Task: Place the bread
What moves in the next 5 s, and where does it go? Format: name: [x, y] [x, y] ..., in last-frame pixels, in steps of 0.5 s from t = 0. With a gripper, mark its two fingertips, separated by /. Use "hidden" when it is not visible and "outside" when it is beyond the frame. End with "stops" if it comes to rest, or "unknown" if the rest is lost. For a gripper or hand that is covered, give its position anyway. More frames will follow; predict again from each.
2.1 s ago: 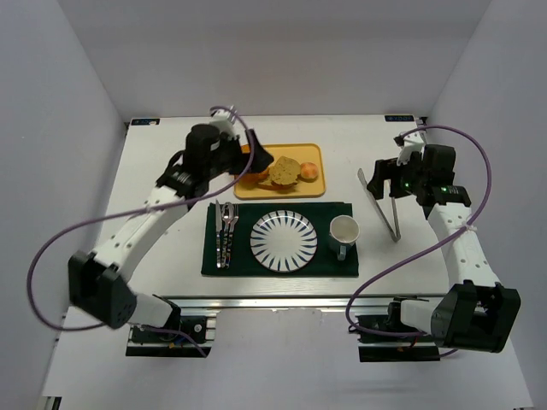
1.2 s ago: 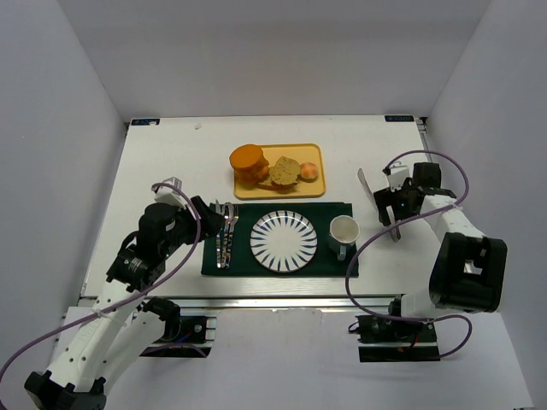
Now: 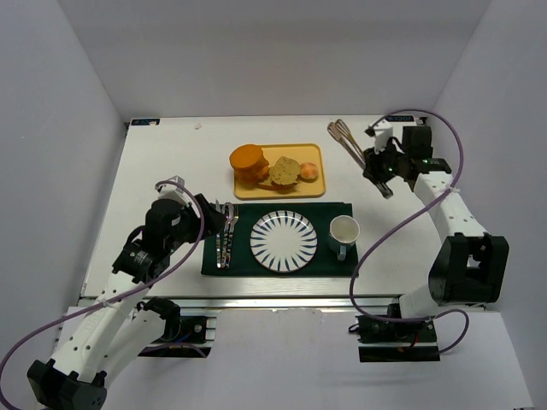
metal tongs: [358, 157] [325, 174] [312, 180] [314, 188] [313, 186] [314, 232] [308, 232] [293, 197] [277, 169] [279, 172] [283, 161]
speckled bread slice: [285, 171] [285, 171] [285, 172] [285, 170] [279, 175] [278, 228] [279, 236] stops
robot's right gripper: [362, 174]/[370, 169] [327, 186]/[334, 176] [317, 192]/[322, 181] [322, 194]/[324, 189] [325, 195]/[327, 190] [330, 236]/[330, 230] [326, 247]/[327, 232] [302, 201]/[305, 190] [287, 175]/[289, 162] [289, 173]/[289, 167] [293, 167]/[294, 161]

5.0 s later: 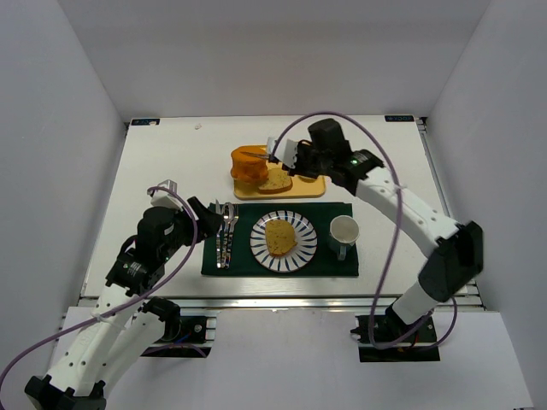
metal tongs: [284, 160] [295, 186] [283, 181] [277, 177] [275, 175] [278, 165] [283, 165] [297, 173] [314, 205] [318, 232] [315, 243]
tall orange round bread: [249, 163] [248, 167] [248, 166] [247, 166] [248, 166] [247, 165] [245, 169] [258, 179] [277, 210] [276, 225] [276, 230]
robot's right gripper: [294, 166]/[295, 160] [312, 194]/[313, 189] [291, 185]/[292, 175] [287, 184]/[288, 170] [288, 174]/[288, 169] [284, 161]/[284, 155] [284, 162]/[285, 157] [309, 176]/[310, 169] [328, 209]/[330, 203] [334, 238]/[334, 232] [335, 249]/[335, 239]

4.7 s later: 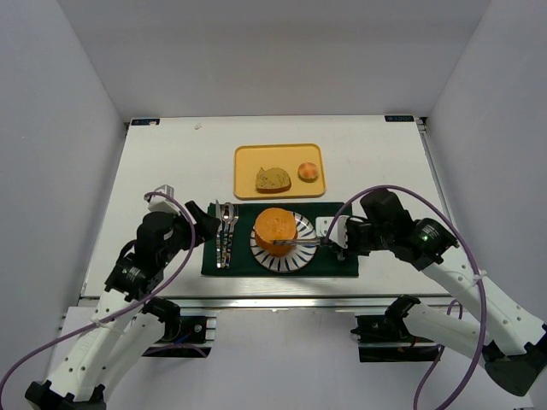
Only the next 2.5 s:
metal tongs: [316, 243] [315, 243] [315, 237] [342, 184] [376, 195] [385, 207]
robot's right gripper: [335, 246]/[335, 239] [334, 250]/[334, 239] [332, 242]/[332, 234] [342, 198]/[346, 193] [387, 213]/[392, 213] [383, 219]/[403, 218]

